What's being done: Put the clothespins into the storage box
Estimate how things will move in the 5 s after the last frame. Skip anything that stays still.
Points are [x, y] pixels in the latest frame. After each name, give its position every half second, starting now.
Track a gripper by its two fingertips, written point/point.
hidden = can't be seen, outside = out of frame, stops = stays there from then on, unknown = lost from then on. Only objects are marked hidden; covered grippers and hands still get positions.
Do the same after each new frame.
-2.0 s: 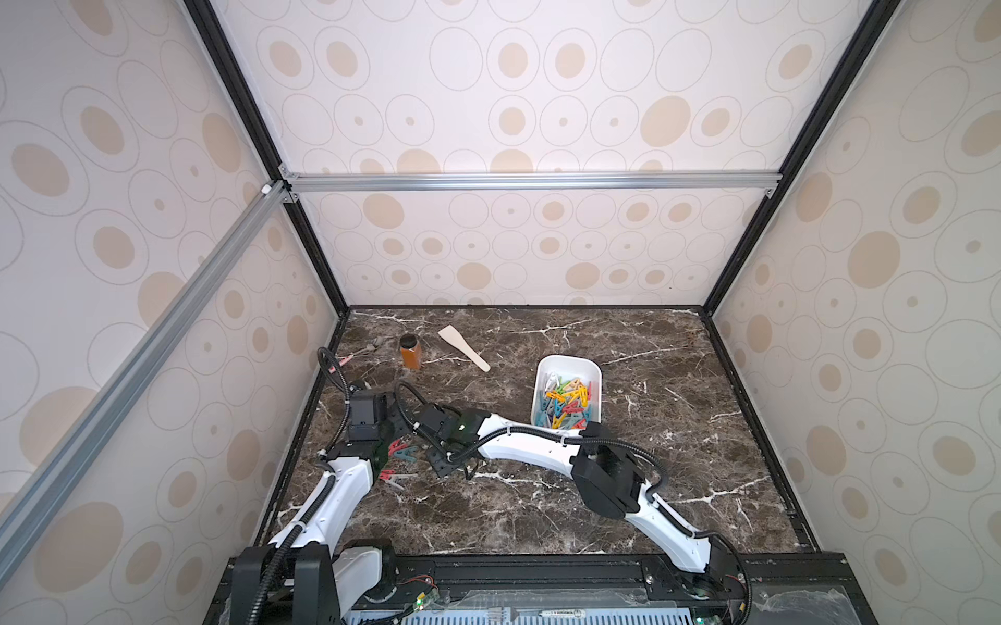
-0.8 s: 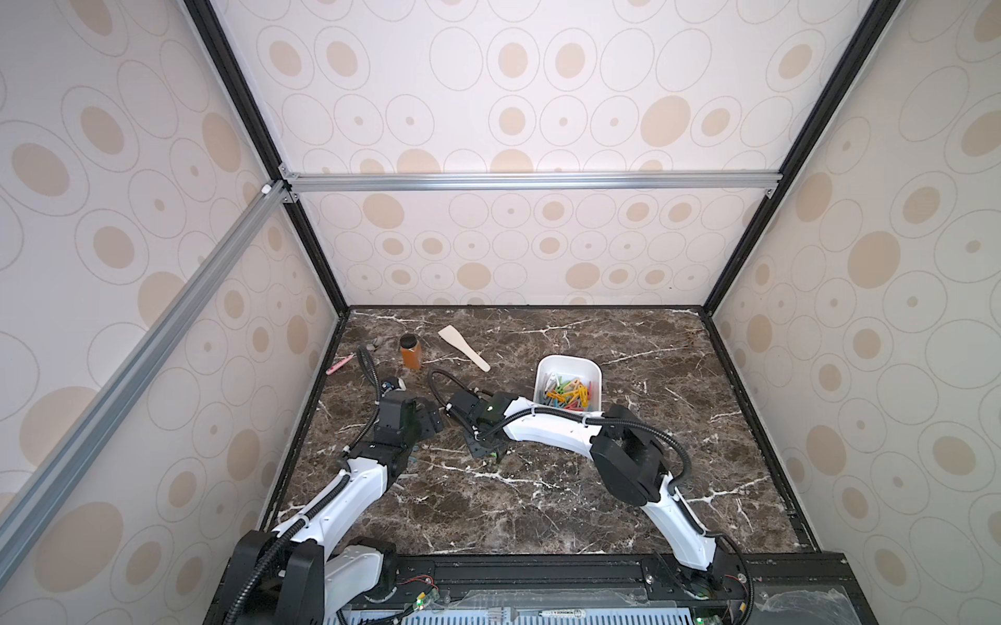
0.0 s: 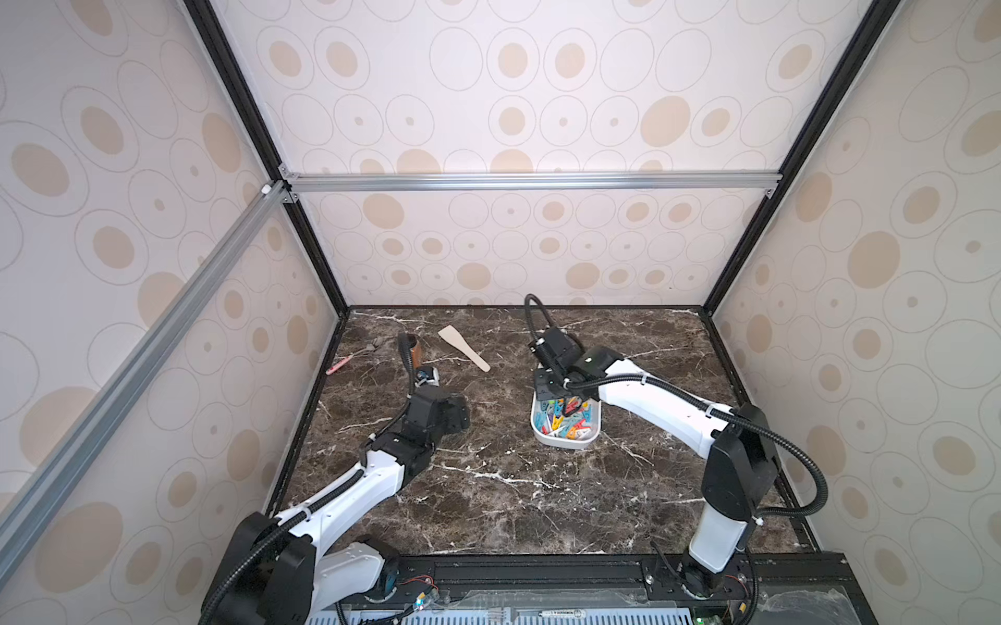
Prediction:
teal clothespin: hidden hidden hidden [404, 455] [404, 455] [404, 455] [404, 455] [404, 455] [431, 444] [528, 391] [551, 411]
robot's left gripper: [430, 406]/[464, 401] [457, 405]/[493, 407] [415, 398]/[455, 395] [376, 419]/[408, 401] [369, 426]/[398, 404] [367, 428]/[395, 406] [367, 410]/[394, 389] [367, 407]/[393, 386] [366, 401]/[392, 381] [425, 390]/[460, 385] [423, 400]/[456, 400]
robot's right gripper: [548, 386]/[549, 386] [568, 387]/[575, 387] [500, 406]/[507, 404] [430, 442]/[439, 436] [416, 447]/[424, 439] [412, 447]/[420, 440] [405, 464]/[412, 456] [405, 463]/[408, 458] [425, 459]/[426, 458] [525, 390]/[526, 390] [554, 387]/[566, 387]

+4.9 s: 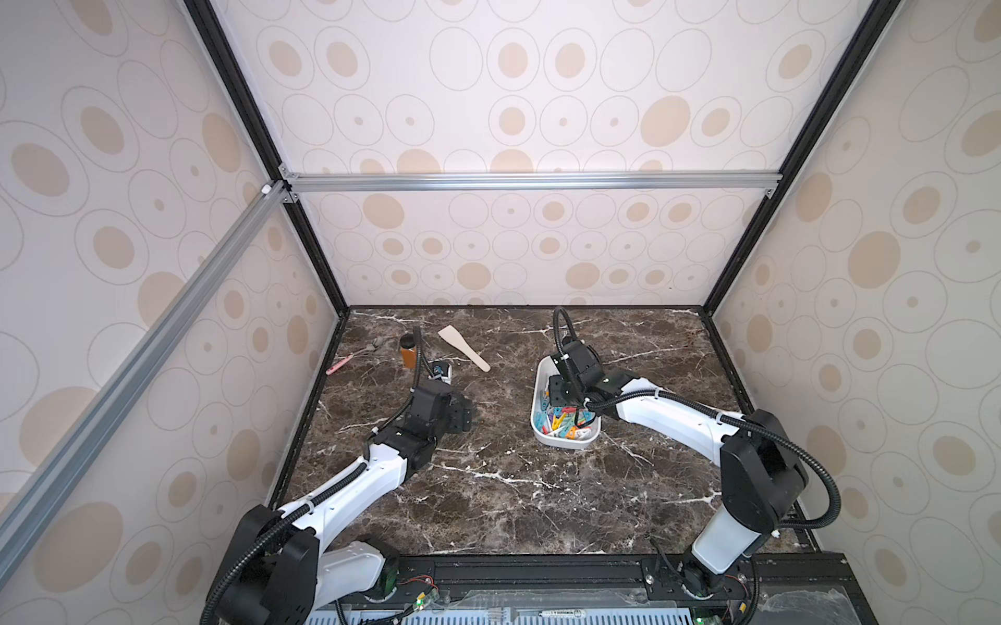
red clothespin: hidden [393, 445] hidden [391, 448] hidden hidden hidden hidden [543, 402] stops
robot's left gripper: [431, 399]/[467, 402] [390, 419]/[417, 412] [382, 436]/[400, 432] [386, 438]/[394, 437] [425, 401]/[426, 401] [541, 380]/[542, 380] [536, 370]/[549, 371] [408, 417]/[426, 410] [365, 469]/[386, 451] [368, 482]/[386, 464] [386, 457]/[398, 446]
robot's right gripper: [554, 388]/[566, 388] [519, 415]/[529, 412] [520, 426]/[529, 423] [519, 425]/[529, 422] [538, 414]/[548, 412] [579, 397]/[589, 397] [579, 398]/[589, 398] [486, 438]/[494, 432] [471, 450]/[479, 444] [481, 450]/[489, 444] [484, 448]/[492, 442]

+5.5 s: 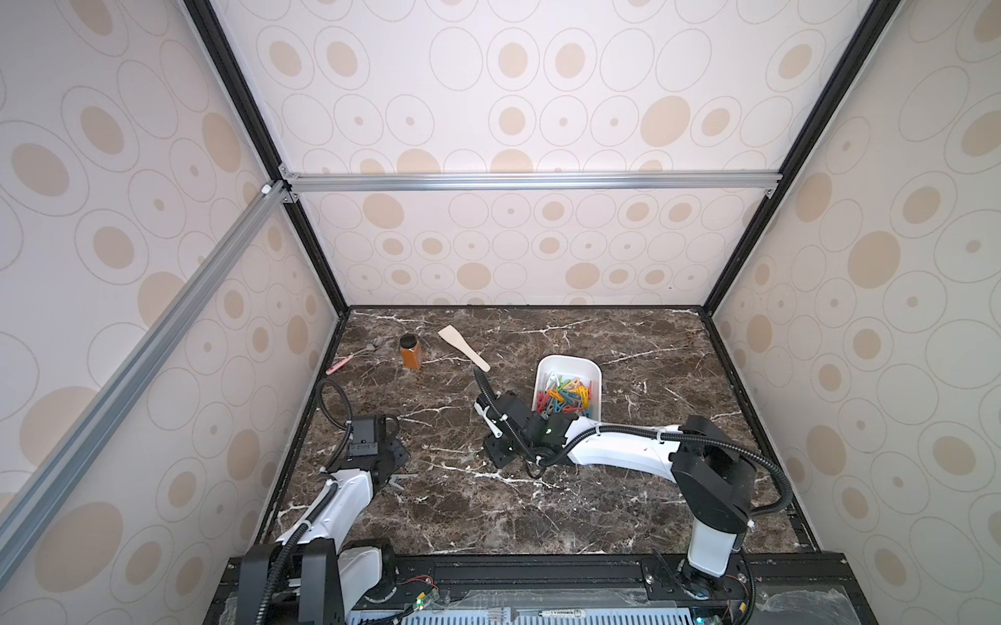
robot's left gripper: [386, 462]/[398, 452] [410, 443]/[415, 439] [411, 451]/[421, 444] [418, 449]/[420, 448] [467, 411]/[468, 410] [567, 398]/[568, 398] [539, 386]/[554, 385] [422, 458]/[446, 445] [406, 483]/[427, 468] [404, 477]/[420, 466] [404, 473]/[413, 466]
robot's right gripper: [485, 447]/[493, 441] [486, 446]/[495, 440] [484, 444]/[493, 439] [484, 444]/[493, 439] [519, 413]/[528, 410] [589, 402]/[599, 403] [583, 409]/[593, 409] [504, 443]/[512, 439] [493, 438]/[501, 434] [496, 439]/[504, 435] [506, 431]/[514, 427]

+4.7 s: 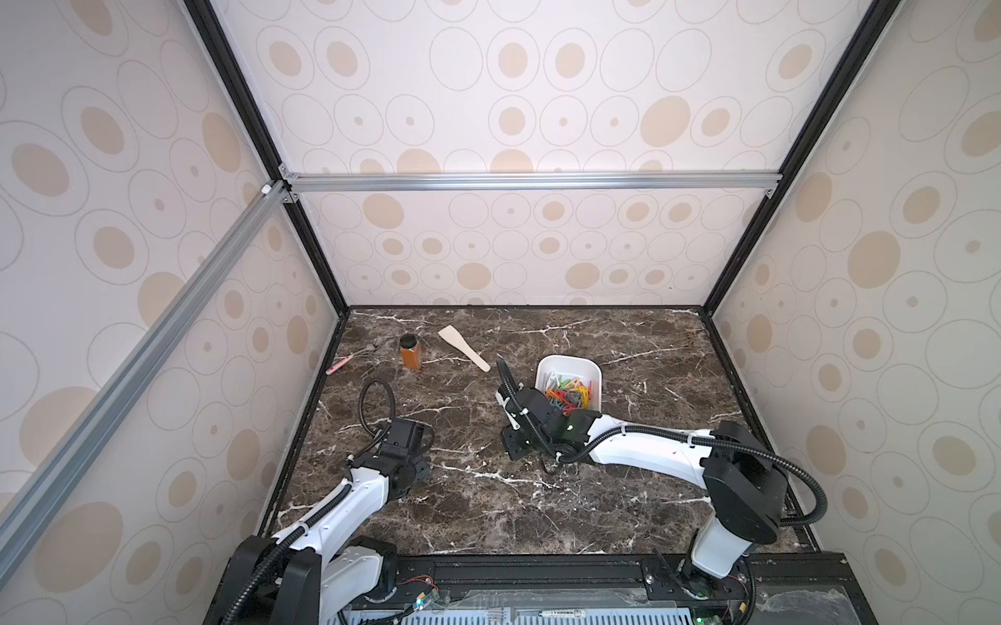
robot's left gripper: [402, 478]/[416, 469] [407, 471]/[411, 467] [410, 470]/[411, 469] [426, 445]/[427, 445] [514, 417]/[515, 417] [558, 403]/[568, 404] [518, 390]/[538, 394] [427, 371]/[457, 370] [357, 404]/[395, 392] [358, 399]/[397, 389] [366, 398]/[407, 391]
robot's right gripper: [501, 437]/[510, 433] [508, 432]/[517, 428] [510, 429]/[518, 425] [513, 425]/[522, 422] [568, 397]/[577, 397] [593, 397]/[603, 398] [592, 399]/[601, 400] [638, 379]/[654, 383] [682, 395]/[711, 406] [672, 396]/[700, 406] [660, 390]/[689, 397]

